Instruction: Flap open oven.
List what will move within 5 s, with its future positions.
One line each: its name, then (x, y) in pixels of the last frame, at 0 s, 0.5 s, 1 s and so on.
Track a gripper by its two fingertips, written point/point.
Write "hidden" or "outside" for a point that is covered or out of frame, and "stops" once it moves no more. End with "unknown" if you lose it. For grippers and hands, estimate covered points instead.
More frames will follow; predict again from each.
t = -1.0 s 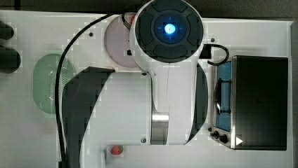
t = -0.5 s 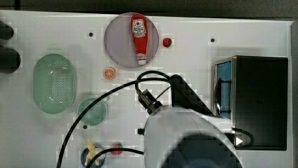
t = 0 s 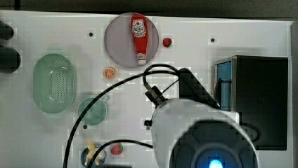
blue oven door with black handle: (223, 96) (223, 96) (223, 96) (223, 96) (223, 96) (223, 96) (223, 96) (222, 96) (215, 96) (204, 95) (198, 95)
gripper: (175, 121)/(159, 101) (175, 113)/(168, 105) (207, 106)/(196, 102) (236, 103)/(227, 101) (239, 95)/(231, 94) (233, 102)/(225, 101) (233, 100)/(225, 100) (229, 98)/(221, 99) (215, 95)/(208, 95) (191, 95)/(184, 95) (183, 97)/(177, 98)

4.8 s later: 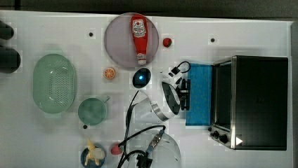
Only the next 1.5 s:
gripper: (184, 97)/(178, 97) (182, 96)/(176, 96) (178, 94)/(172, 93) (164, 82)/(158, 79)

